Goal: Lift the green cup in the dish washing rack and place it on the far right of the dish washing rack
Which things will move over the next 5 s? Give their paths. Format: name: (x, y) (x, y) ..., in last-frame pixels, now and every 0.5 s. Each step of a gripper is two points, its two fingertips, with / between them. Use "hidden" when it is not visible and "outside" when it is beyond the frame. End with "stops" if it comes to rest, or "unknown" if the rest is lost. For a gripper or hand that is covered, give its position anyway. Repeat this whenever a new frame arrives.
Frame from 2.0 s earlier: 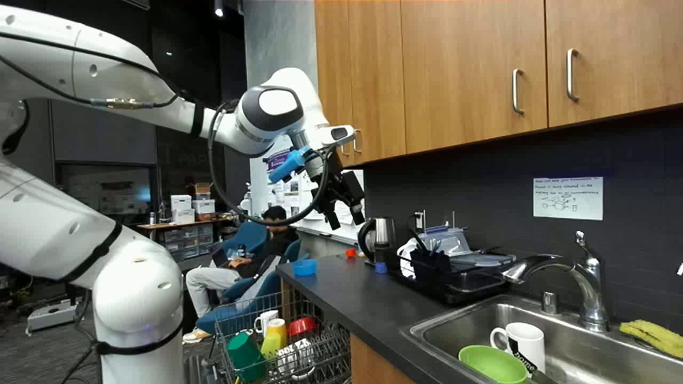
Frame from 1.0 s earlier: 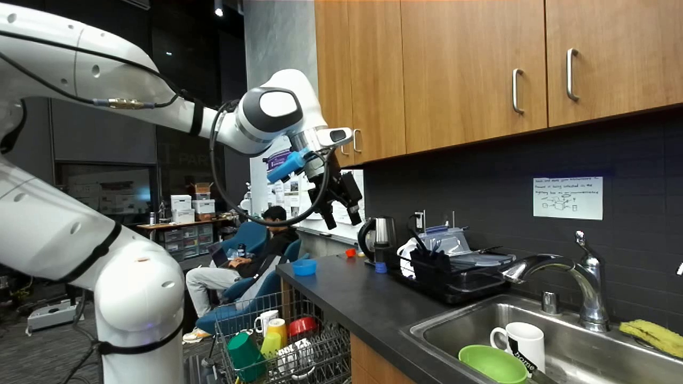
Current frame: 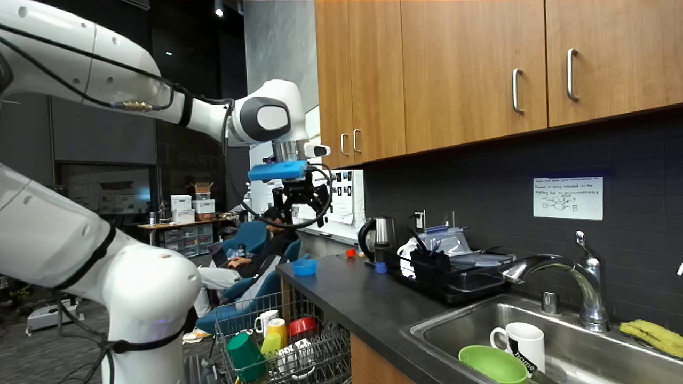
gripper: (322, 228)/(293, 227) (301, 246)/(271, 244) (281, 266)/(248, 263) (273, 274)/(241, 271) (274, 275)/(242, 271) (273, 275)/(241, 272) (261, 286)/(230, 284) (256, 314)/(226, 312) (245, 338)/(215, 335) (242, 345)/(214, 342) (240, 341)/(212, 339)

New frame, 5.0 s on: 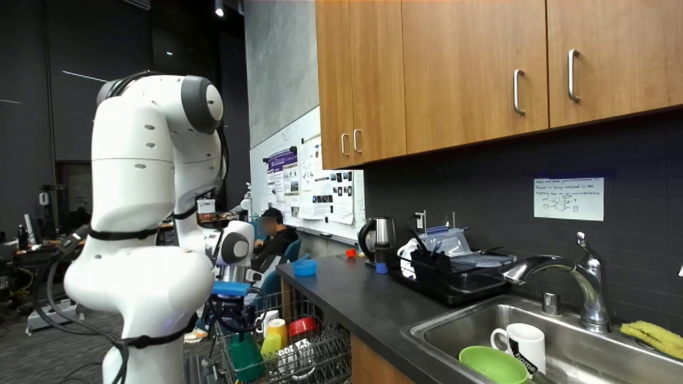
gripper: (240, 341)/(212, 339) (239, 333)/(211, 330) (256, 333)/(227, 332) (259, 335)/(229, 334) (257, 338)/(228, 336) (253, 342)/(224, 339) (253, 351)/(224, 347) (253, 355)/(228, 351) (251, 346)/(226, 343) (249, 331)/(225, 329) (250, 326)/(222, 323)

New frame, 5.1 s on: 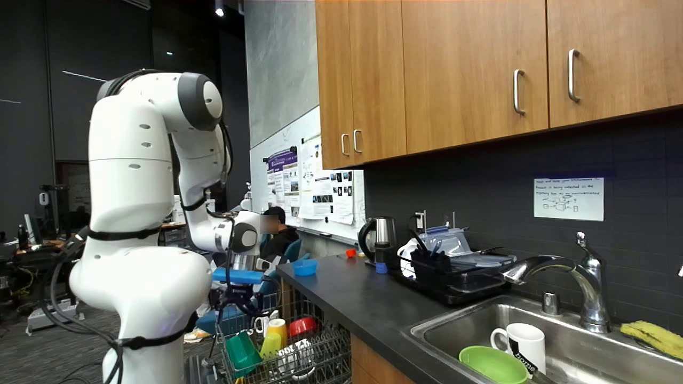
gripper: (250, 326)/(222, 324) (246, 331)/(217, 329) (249, 336)/(220, 337) (255, 342)/(226, 345) (253, 344)/(225, 346) (253, 342)/(228, 344) (253, 341)/(229, 343) (251, 338)/(227, 339) (250, 332)/(226, 332) (253, 330)/(225, 330) (248, 335)/(219, 335)

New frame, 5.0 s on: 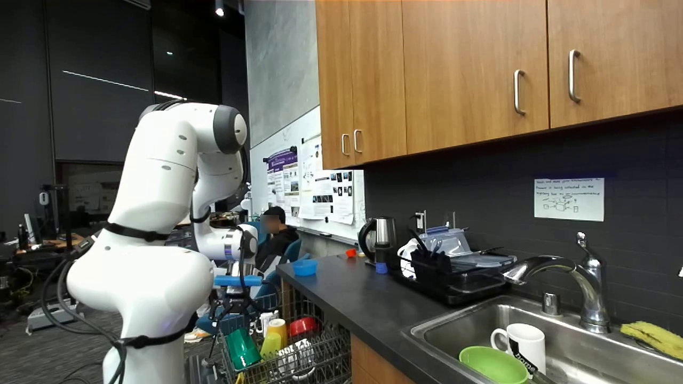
dark green cup: (242, 349) (243, 349) (243, 349) (244, 349) (246, 347) (246, 346) (245, 340) (244, 326) (244, 312) (249, 303) (252, 298)
gripper: (248, 335)/(219, 335) (253, 333)/(225, 335) (255, 338)/(227, 343) (256, 341)/(229, 346) (257, 340)/(235, 344) (258, 338)/(236, 342) (257, 333)/(236, 336) (256, 322)/(235, 323) (255, 306)/(235, 308) (258, 295)/(239, 298) (261, 292)/(243, 295)

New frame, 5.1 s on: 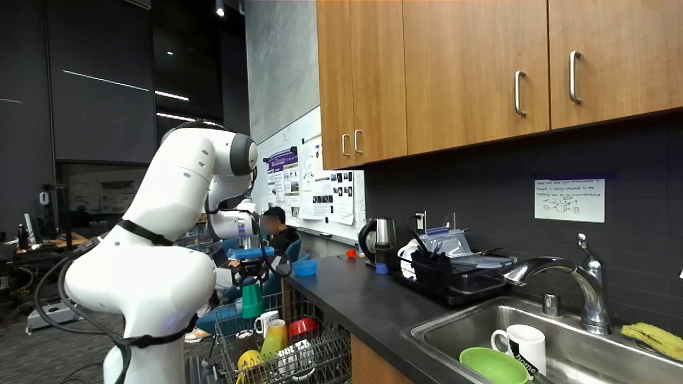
dark green cup: (252, 298) (249, 298) (244, 304) (241, 311) (240, 315) (240, 326) (240, 335) stops
gripper: (261, 292)/(243, 295) (259, 291)/(243, 294) (252, 297)/(236, 299) (251, 303)/(234, 304) (250, 307)/(233, 309) (251, 308)/(233, 309) (252, 305)/(231, 306) (254, 293)/(232, 295) (254, 287)/(231, 288) (253, 286)/(228, 287) (259, 282)/(232, 284)

